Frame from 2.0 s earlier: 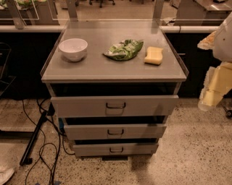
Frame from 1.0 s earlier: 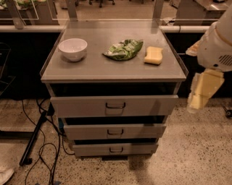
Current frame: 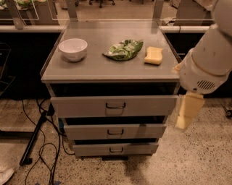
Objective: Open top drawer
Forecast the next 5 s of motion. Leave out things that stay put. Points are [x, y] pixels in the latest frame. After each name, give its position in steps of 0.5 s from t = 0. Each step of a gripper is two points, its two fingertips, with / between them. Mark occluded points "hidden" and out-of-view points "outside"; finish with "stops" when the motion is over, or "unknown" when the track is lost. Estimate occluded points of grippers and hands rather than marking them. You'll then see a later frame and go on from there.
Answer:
robot gripper with yellow fingers: [180, 130]/[172, 71] [170, 142]/[163, 87] [166, 145]/[161, 92] [159, 146]/[155, 94] [150, 142]/[148, 95] [148, 140]/[146, 95] [146, 139]/[146, 94] [139, 136]/[141, 94] [134, 135]/[137, 94] [135, 134]/[138, 94] [132, 130]/[135, 93]

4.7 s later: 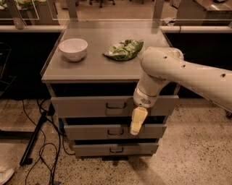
gray top drawer: [115, 101] [115, 101] [115, 101] [115, 102] [115, 103] [115, 107] [115, 112] [115, 117] [115, 121] [115, 122] [115, 125]
robot gripper with yellow fingers: [134, 133]/[137, 94] [131, 129]/[135, 92] [129, 126]/[133, 92] [129, 126]/[132, 93] [130, 132]/[133, 97] [135, 138]/[138, 102] [141, 144]/[143, 107] [152, 153]/[153, 113] [159, 159]/[160, 117] [162, 164]/[162, 122] [166, 169]/[164, 126]

